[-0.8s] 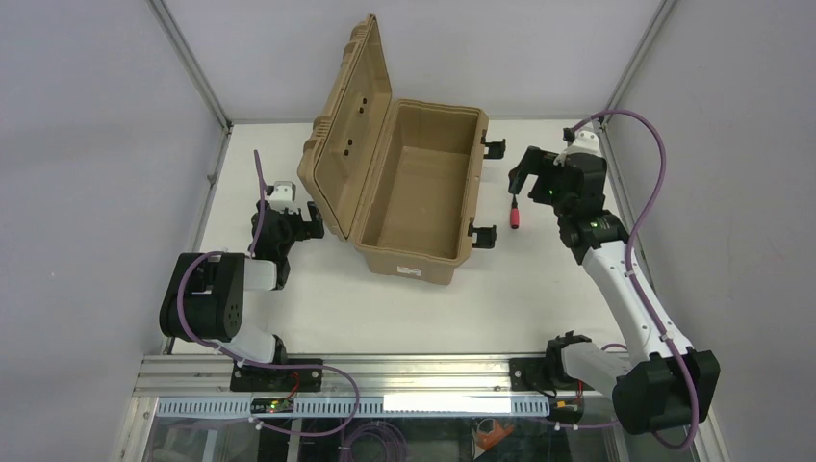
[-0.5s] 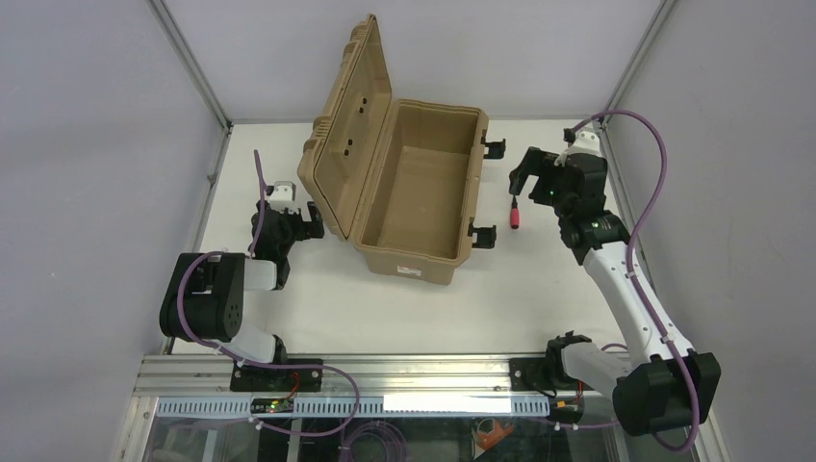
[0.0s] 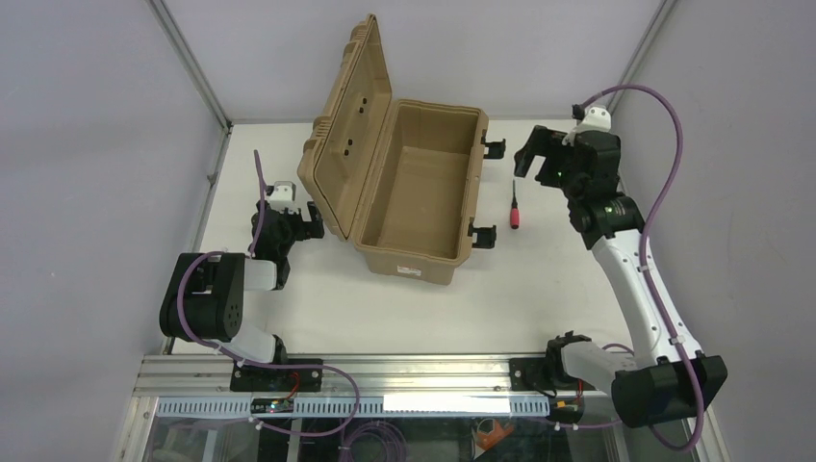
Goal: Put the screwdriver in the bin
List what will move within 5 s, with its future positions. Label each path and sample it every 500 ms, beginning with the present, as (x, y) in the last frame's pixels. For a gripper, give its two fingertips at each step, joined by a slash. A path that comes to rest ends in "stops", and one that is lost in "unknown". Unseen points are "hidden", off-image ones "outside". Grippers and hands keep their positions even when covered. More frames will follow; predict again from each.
red-handled screwdriver: (514, 207) (514, 207) (514, 207) (514, 207) (514, 207) (514, 207) (516, 207) (520, 204) (527, 187) (524, 159) (500, 134)
right gripper: (518, 175)/(548, 184) (515, 148)/(547, 156) (509, 168)/(545, 174) (504, 187)/(540, 193) (502, 206)/(533, 210) (504, 215)/(528, 218) (509, 216)/(523, 218) (514, 213)/(524, 215) (521, 197)/(532, 198) (517, 171)/(529, 173) (493, 147)/(505, 150)

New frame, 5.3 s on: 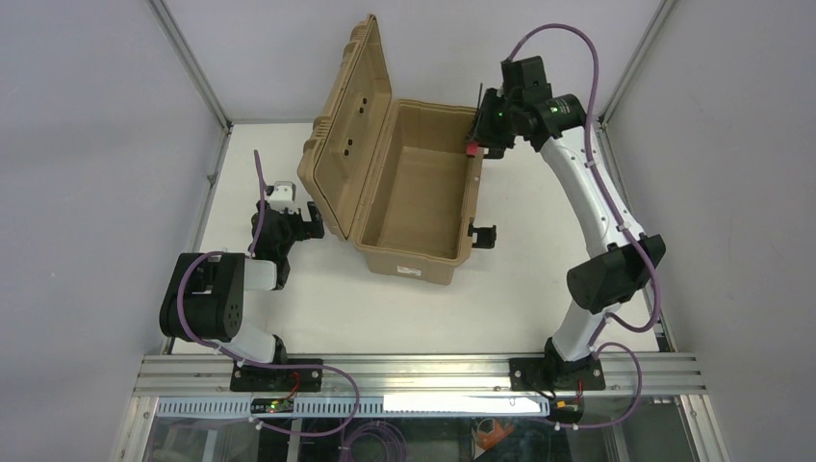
red-handled screwdriver: (476, 124) (440, 143) (429, 169) (426, 185) (423, 195) stops
right gripper: (468, 138)/(481, 140) (432, 157)/(445, 159) (422, 180)/(433, 181) (419, 194)/(429, 195) (416, 203)/(427, 204) (413, 205)/(428, 207) (407, 198)/(433, 202) (403, 176)/(438, 181) (410, 155)/(448, 159) (447, 148)/(484, 152) (490, 159)/(522, 164)

